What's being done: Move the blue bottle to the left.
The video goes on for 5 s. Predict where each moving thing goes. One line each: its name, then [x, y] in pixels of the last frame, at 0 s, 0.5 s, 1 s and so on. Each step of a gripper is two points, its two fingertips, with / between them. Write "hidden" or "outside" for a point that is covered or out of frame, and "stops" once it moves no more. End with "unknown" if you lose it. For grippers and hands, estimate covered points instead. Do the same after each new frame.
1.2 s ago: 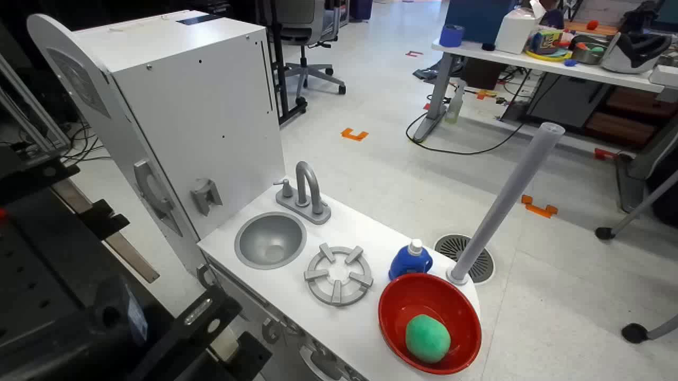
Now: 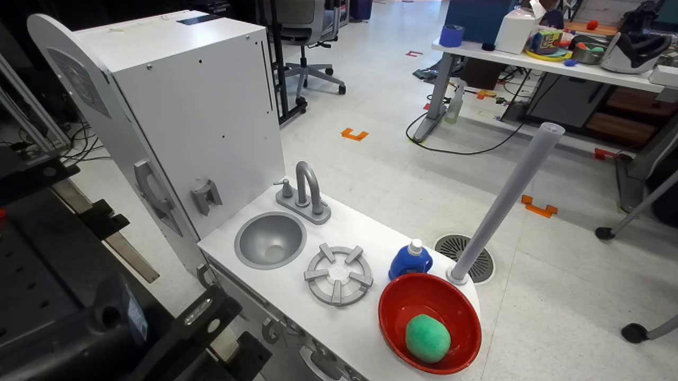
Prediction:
blue bottle with white cap: [411, 262] [411, 262] [411, 262] [411, 262] [411, 262] [411, 262] [411, 262] [411, 262] [391, 247] [369, 229] [362, 226]
gripper: outside outside [374, 6]/[312, 2] [393, 147]/[358, 119] [418, 228]/[391, 194] [428, 275]/[404, 238] [427, 267]/[405, 231] [418, 258]/[408, 241] [402, 244]/[397, 234] [360, 212]/[356, 204] [360, 212]/[355, 205]

